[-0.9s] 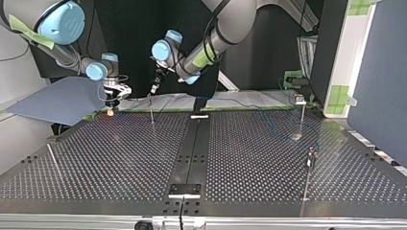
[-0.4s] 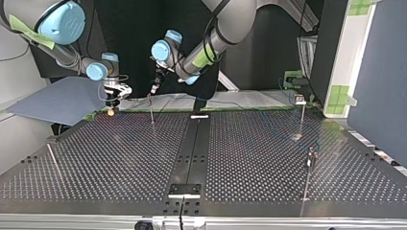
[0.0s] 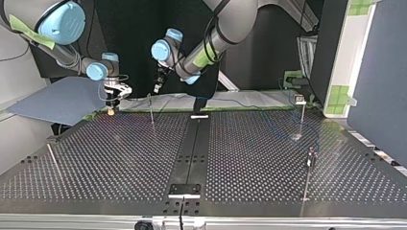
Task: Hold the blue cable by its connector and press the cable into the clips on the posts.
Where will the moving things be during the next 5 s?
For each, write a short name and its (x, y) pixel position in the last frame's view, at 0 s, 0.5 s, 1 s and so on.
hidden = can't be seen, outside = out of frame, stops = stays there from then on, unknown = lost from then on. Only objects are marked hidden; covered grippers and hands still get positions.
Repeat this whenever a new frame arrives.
blue cable: (237, 102) (237, 102) (237, 102) (237, 102) (237, 102) (237, 102) (236, 103) (234, 105) (232, 107) (230, 111) (228, 112)
robot's left gripper: (158, 88) (160, 94) (166, 92) (170, 86) (175, 82) (180, 76) (188, 69) (197, 62) (203, 57) (214, 50) (219, 41)
robot's right gripper: (114, 111) (115, 111) (116, 111) (117, 110) (117, 110) (117, 110) (113, 113) (107, 114) (103, 119) (98, 114) (91, 121)

